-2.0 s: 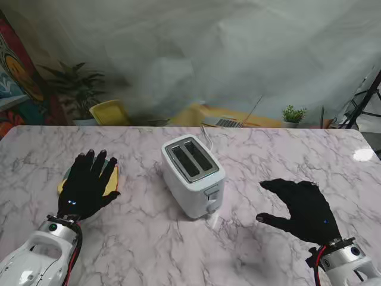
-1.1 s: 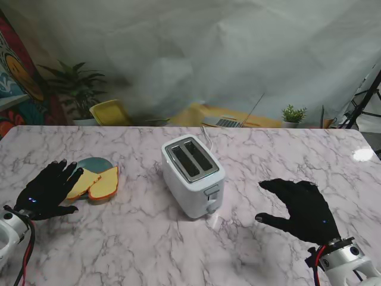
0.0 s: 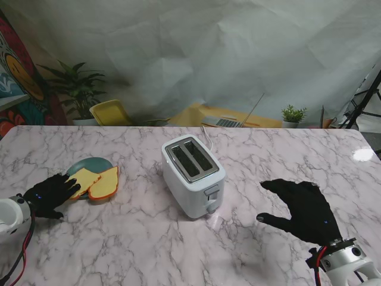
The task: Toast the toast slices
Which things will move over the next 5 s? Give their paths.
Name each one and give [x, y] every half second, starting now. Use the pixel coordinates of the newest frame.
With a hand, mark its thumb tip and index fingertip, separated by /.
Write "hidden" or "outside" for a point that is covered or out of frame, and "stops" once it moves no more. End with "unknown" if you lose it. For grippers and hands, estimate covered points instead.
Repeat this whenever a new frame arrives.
yellow toast slice with mottled crust: [80, 184] [80, 184] [80, 182] [80, 182] [78, 180] [78, 171] [96, 146] [137, 133] [172, 140] [196, 147] [209, 152]
left black-gloved robot hand: [63, 217]/[79, 186] [66, 209]/[82, 181] [72, 197]/[85, 181] [76, 190]/[85, 181] [72, 184]/[81, 179] [72, 170]/[80, 164] [88, 144]/[96, 137] [121, 130]/[133, 121] [157, 137]/[171, 123] [184, 143]/[195, 134] [201, 146]/[211, 136]
right black-gloved robot hand: [258, 218]/[261, 184] [257, 217]/[260, 184] [257, 217]/[260, 184] [257, 217]/[260, 184] [257, 217]/[260, 184] [255, 217]/[259, 184] [248, 216]/[252, 183] [228, 201]/[232, 167] [208, 174]/[210, 141] [195, 167]/[199, 135] [204, 162]/[211, 138]

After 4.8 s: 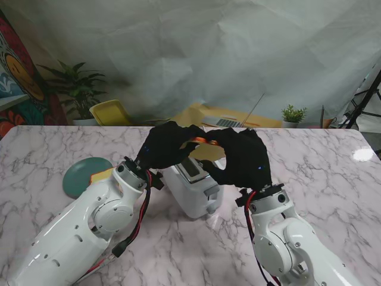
yellow toast slice with mottled crust: [205, 150] [215, 155] [216, 160] [216, 162] [213, 161] [213, 164] [212, 163] [212, 171] [214, 175] [215, 176] [216, 168]
left black-gloved robot hand: [196, 145]/[207, 135] [208, 148]/[217, 138] [207, 158]/[215, 132] [204, 166]/[213, 135] [202, 162]/[206, 145] [202, 166]/[211, 149] [204, 163]/[203, 146] [203, 169]/[205, 152] [202, 171]/[205, 154] [203, 172]/[204, 154] [205, 165]/[207, 148]
right black-gloved robot hand: [199, 162]/[206, 136] [213, 161]/[218, 141] [217, 160]/[222, 145] [217, 158]/[222, 146] [215, 161]/[220, 149] [214, 162]/[219, 150] [215, 160]/[220, 148] [211, 176]/[212, 152] [206, 176]/[203, 149] [207, 170]/[202, 148] [213, 163]/[205, 144]

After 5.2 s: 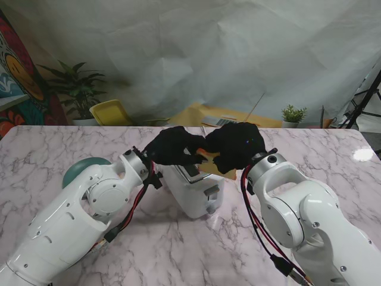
yellow toast slice with mottled crust: [217, 163] [224, 159] [215, 156] [207, 151] [207, 146] [209, 143] [207, 142] [205, 144] [202, 147] [208, 144] [207, 143]
left black-gloved robot hand: [207, 160]/[208, 144] [200, 153]/[207, 136] [168, 147]/[170, 119] [145, 161]/[150, 127] [153, 157]/[162, 124] [141, 161]/[150, 130] [137, 164]/[146, 134] [139, 165]/[148, 136] [140, 168]/[149, 138] [142, 169]/[151, 139] [146, 169]/[156, 139]
right black-gloved robot hand: [214, 160]/[206, 142] [220, 150]/[218, 132] [212, 146]/[214, 129] [205, 140]/[210, 126] [207, 135]/[213, 122] [209, 131]/[215, 121] [209, 130]/[215, 120] [206, 131]/[213, 122] [206, 133]/[212, 124] [211, 131]/[216, 122] [208, 130]/[213, 121]

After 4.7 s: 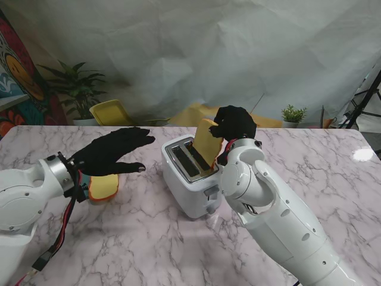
yellow toast slice with mottled crust: [208, 143] [205, 143] [201, 142] [199, 140] [201, 142] [199, 147] [198, 152] stops
right black-gloved robot hand: [210, 130]/[215, 121] [206, 130]/[211, 121] [202, 129]/[207, 119] [200, 127]/[205, 118] [202, 129]/[208, 120] [201, 136]/[207, 127] [200, 142]/[206, 134] [199, 145]/[207, 136] [201, 143]/[207, 134] [203, 143]/[206, 134] [202, 148]/[207, 135]

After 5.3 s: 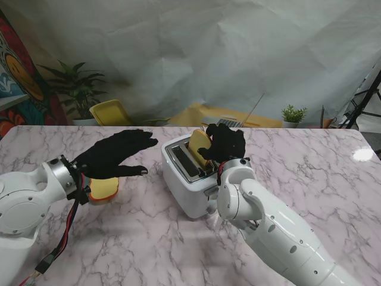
left black-gloved robot hand: [147, 172]/[158, 141] [142, 172]/[152, 141] [129, 178]/[136, 147] [114, 194]/[117, 161] [114, 206]/[114, 171] [111, 215]/[111, 179] [109, 216]/[108, 183] [108, 209]/[109, 178] [105, 206]/[109, 180] [100, 196]/[108, 181] [97, 187]/[105, 178]
right black-gloved robot hand: [199, 151]/[208, 132] [196, 149]/[204, 117] [207, 170]/[205, 125] [219, 198]/[213, 149] [218, 209]/[213, 161] [217, 214]/[214, 168] [217, 215]/[215, 170] [218, 214]/[216, 170] [218, 213]/[217, 169] stops

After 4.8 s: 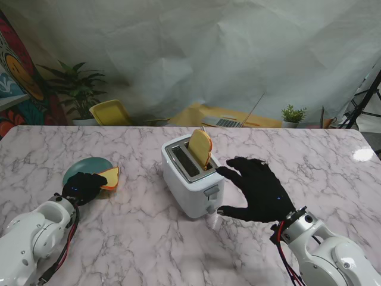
yellow toast slice with orange crust: [104, 179] [101, 176] [105, 151] [123, 126] [157, 134] [171, 144] [178, 153] [177, 160] [181, 160] [184, 163] [185, 167]
left black-gloved robot hand: [99, 190]/[107, 181] [95, 183]/[101, 174] [95, 151]/[102, 144] [107, 123]/[117, 117] [139, 126]/[153, 122] [155, 131]/[168, 130] [165, 137]/[177, 138] [167, 142]/[179, 145] [169, 143]/[180, 147] [174, 147]/[184, 151] [177, 153]/[187, 157]
right black-gloved robot hand: [218, 211]/[217, 169] [221, 209]/[220, 168] [220, 210]/[219, 168] [220, 212]/[217, 169] [219, 213]/[217, 169] [219, 213]/[216, 168] [220, 214]/[216, 167] [221, 215]/[218, 168] [225, 217]/[221, 169] [227, 217]/[223, 170] [228, 217]/[225, 170]

